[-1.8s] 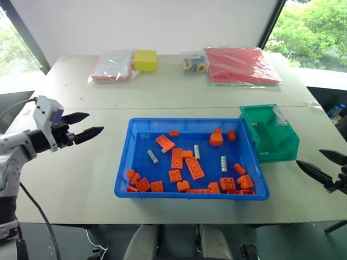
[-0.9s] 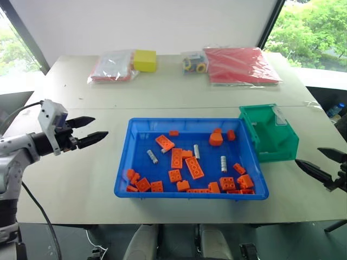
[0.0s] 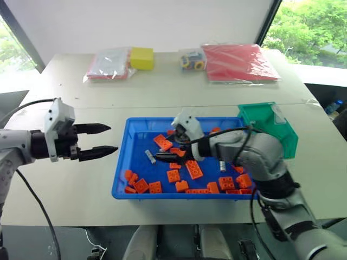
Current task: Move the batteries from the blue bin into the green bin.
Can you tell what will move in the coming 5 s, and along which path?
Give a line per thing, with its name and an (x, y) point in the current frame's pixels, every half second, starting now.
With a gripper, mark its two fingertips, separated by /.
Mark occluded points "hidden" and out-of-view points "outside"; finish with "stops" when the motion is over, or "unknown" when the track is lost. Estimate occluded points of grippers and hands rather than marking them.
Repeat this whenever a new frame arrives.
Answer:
silver battery: (150, 157) (148, 156) (146, 156) (146, 157) (150, 151) (171, 118) (240, 115) hidden hidden (256, 135) (256, 135)
silver battery: (222, 164) hidden hidden hidden hidden (220, 161) (216, 160) (215, 159) (215, 159) (215, 159) hidden
long orange brick: (163, 142) (161, 142) (159, 142) hidden (161, 140) (161, 140) (157, 141) (156, 141) (157, 140) (159, 139) (144, 147)
small orange brick: (185, 153) hidden hidden hidden hidden (183, 152) (179, 152) (178, 152) (178, 152) (179, 152) hidden
left gripper: (111, 128)/(119, 148) (111, 130)/(118, 150) (110, 129)/(118, 149) (110, 127)/(118, 148) (111, 129)/(117, 151) (114, 134)/(118, 156) (119, 131)/(123, 154) (119, 129)/(124, 152) (118, 128)/(123, 151) (117, 128)/(123, 150) (118, 123)/(124, 145)
right gripper: (165, 138)/(154, 157) (153, 142)/(141, 160) (144, 145)/(134, 162) (141, 150)/(135, 167) (144, 148)/(139, 161) (168, 116)/(164, 121) (238, 113)/(235, 116) (205, 106)/(194, 119) (179, 120)/(171, 130) (162, 140)/(159, 143) (149, 146)/(146, 149)

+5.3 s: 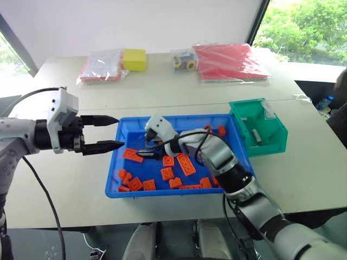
silver battery: hidden (157, 146) (156, 143) (174, 126) (256, 116) (255, 126) (254, 136) (253, 140) stops
silver battery: hidden (186, 148) (186, 148) (187, 148) (187, 148) (188, 148) (190, 148) (190, 148) (190, 148) (192, 148) (210, 136)
small orange brick: hidden (177, 152) (180, 152) (181, 152) (181, 152) (182, 152) (182, 152) (182, 152) (182, 152) (183, 150) (184, 147)
left gripper: (119, 121)/(125, 143) (120, 120)/(127, 143) (120, 121)/(127, 143) (122, 118)/(127, 141) (131, 116)/(136, 139) (132, 117)/(137, 140) (133, 118)/(138, 141) (131, 117)/(137, 139) (131, 116)/(137, 138) (132, 113)/(138, 136) (133, 111)/(139, 134)
right gripper: (139, 151)/(136, 154) (160, 140)/(153, 150) (160, 139)/(157, 147) (176, 123)/(174, 128) (255, 114)/(251, 118) (227, 125)/(223, 128) (199, 136)/(196, 139) (189, 142)/(186, 145) (192, 143)/(187, 147) (193, 143)/(189, 149) (211, 133)/(207, 138)

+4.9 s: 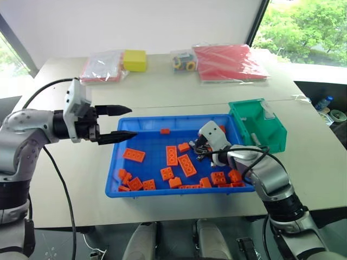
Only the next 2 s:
silver battery: (194, 147) (256, 106) (253, 120) hidden hidden
left gripper: (132, 110)/(138, 133) (137, 113)/(142, 135) (143, 112)/(147, 133) (144, 114)/(147, 137) (145, 116)/(147, 140)
right gripper: (196, 144)/(192, 149) (255, 103)/(251, 106) (249, 118)/(245, 121) (228, 138)/(223, 141) (207, 157)/(202, 161)

